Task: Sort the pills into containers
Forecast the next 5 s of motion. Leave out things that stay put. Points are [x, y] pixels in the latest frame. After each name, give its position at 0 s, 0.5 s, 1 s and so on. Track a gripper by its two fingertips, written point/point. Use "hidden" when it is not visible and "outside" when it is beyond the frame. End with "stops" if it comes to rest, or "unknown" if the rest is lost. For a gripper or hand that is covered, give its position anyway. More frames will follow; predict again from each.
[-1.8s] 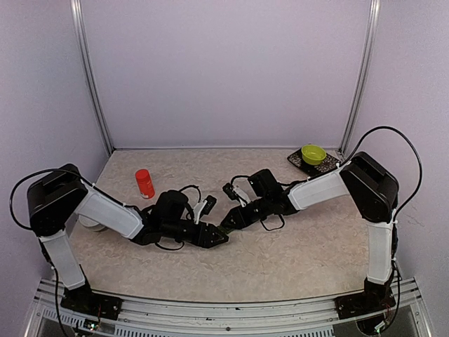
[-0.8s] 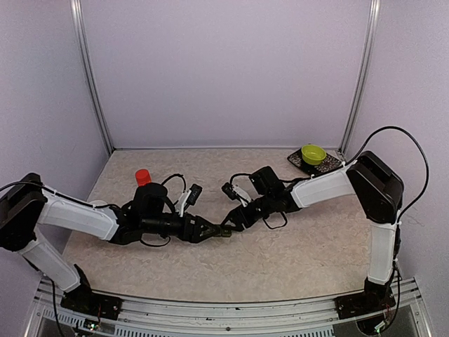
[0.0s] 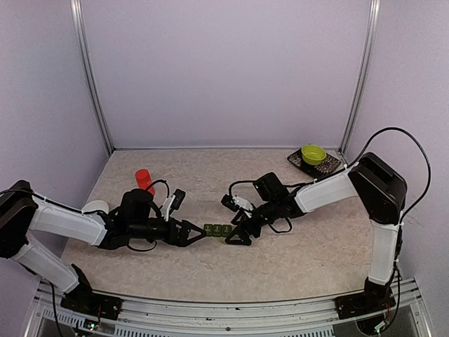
robot's left gripper: [190, 229]/[205, 233] [194, 226]/[211, 226] [195, 228]/[213, 229] [192, 230]/[210, 231] [191, 228]/[209, 229] [190, 229]/[208, 230] [183, 205]/[197, 216] [188, 210]/[195, 244] [206, 208]/[210, 246] [216, 217]/[215, 250] [219, 225]/[216, 253]
robot's right gripper: [227, 240]/[234, 223] [227, 232]/[235, 223] [225, 229]/[231, 224] [223, 232]/[228, 226] [222, 234]/[225, 228] [223, 238]/[225, 235] [227, 239]/[228, 238] [233, 228]/[232, 228] [232, 236]/[231, 236] [231, 237]/[230, 237] [229, 239]/[228, 240]

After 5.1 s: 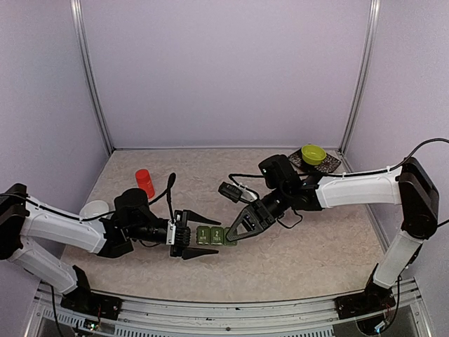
green pill organizer: [217, 236] [215, 235] [215, 236] [217, 237] [217, 237] [217, 237] [217, 238] [219, 239] [227, 241] [226, 232] [219, 202]
robot's left gripper: [220, 225]/[217, 252] [215, 225]/[214, 252] [216, 226]/[215, 253] [219, 228]/[218, 250] [219, 230]/[218, 249] [219, 229]/[218, 248] [220, 229]/[219, 248] [220, 229]/[222, 247] [226, 233]/[233, 250] [225, 226]/[233, 242] [216, 192]/[225, 208]
robot's right gripper: [228, 239]/[227, 240] [227, 237]/[225, 238] [227, 237]/[225, 239] [229, 239]/[227, 241] [229, 239]/[227, 241] [229, 239]/[226, 241] [227, 230]/[222, 235] [234, 217]/[229, 224] [234, 211]/[229, 219] [237, 209]/[234, 216] [241, 202]/[240, 211]

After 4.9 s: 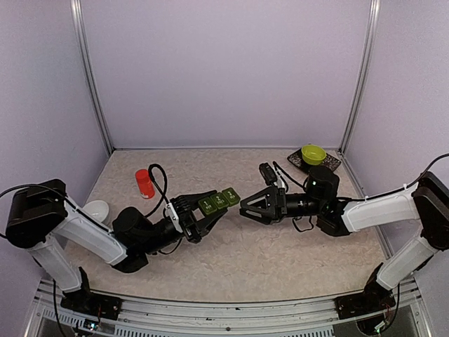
green pill organizer: [219, 201] [220, 204] [221, 205] [221, 205] [220, 203] [219, 204] [219, 206] stops
robot's left gripper: [216, 193]/[226, 209] [219, 196]/[226, 213] [219, 196]/[226, 214] [218, 196]/[228, 218] [211, 198]/[224, 228] [212, 197]/[225, 226] [210, 195]/[224, 221] [213, 199]/[222, 222] [215, 201]/[222, 222] [216, 202]/[222, 220] [215, 201]/[222, 219]
robot's right gripper: [242, 203]/[241, 212] [239, 185]/[234, 198] [232, 193]/[229, 204] [229, 201]/[227, 205] [228, 197]/[227, 202] [228, 196]/[226, 201] [228, 199]/[226, 204] [226, 204]/[224, 209] stops

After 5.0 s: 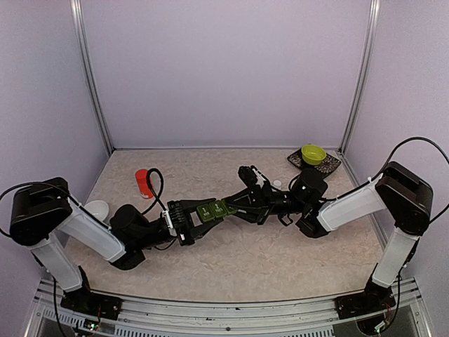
green pill organizer: [217, 209] [219, 211] [220, 211] [220, 211] [221, 210] [222, 210] [222, 209] [222, 209] [225, 207] [227, 205] [230, 203]
robot's left gripper: [216, 201]/[222, 219] [217, 202]/[225, 222] [218, 203]/[225, 221] [215, 203]/[225, 225] [219, 202]/[227, 221] [219, 202]/[228, 222] [220, 204]/[228, 224] [212, 191]/[227, 220] [212, 191]/[227, 224] [227, 197]/[240, 226] [229, 199]/[239, 223]
robot's right gripper: [226, 203]/[224, 208] [228, 204]/[226, 209] [229, 204]/[227, 209] [231, 200]/[229, 205] [230, 202]/[229, 207] [230, 202]/[229, 207] [231, 202]/[229, 207] [230, 206]/[229, 210] [233, 202]/[234, 205] [239, 197]/[242, 199] [240, 195]/[243, 197]

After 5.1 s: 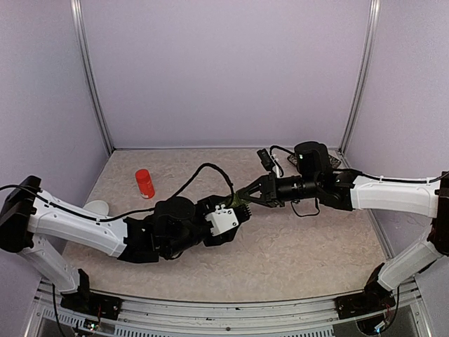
robot's left gripper: [229, 198]/[240, 222] [230, 191]/[239, 210] stops

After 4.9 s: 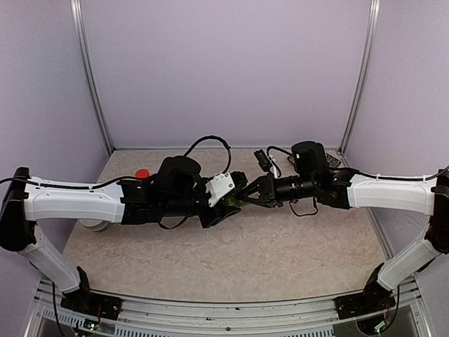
green pill organizer: [232, 202] [234, 201] [235, 199] [235, 198] [235, 197] [237, 198] [238, 203] [237, 216] [238, 220] stops
robot's left gripper: [232, 195]/[238, 210] [228, 189]/[239, 213] [218, 181]/[233, 207] [227, 186]/[235, 205] [232, 193]/[236, 203] [236, 196]/[237, 200] [238, 200]/[239, 202] [237, 215]/[236, 215] [238, 219]/[236, 218] stops
robot's right gripper: [239, 195]/[242, 197] [242, 193]/[245, 195] [242, 191]/[244, 193] [243, 191]/[244, 191] [244, 191]/[245, 190] [245, 192]/[245, 191] [247, 204]/[247, 193] [264, 222]/[259, 192] [263, 230]/[256, 195] [255, 237]/[247, 203] [251, 234]/[244, 206]

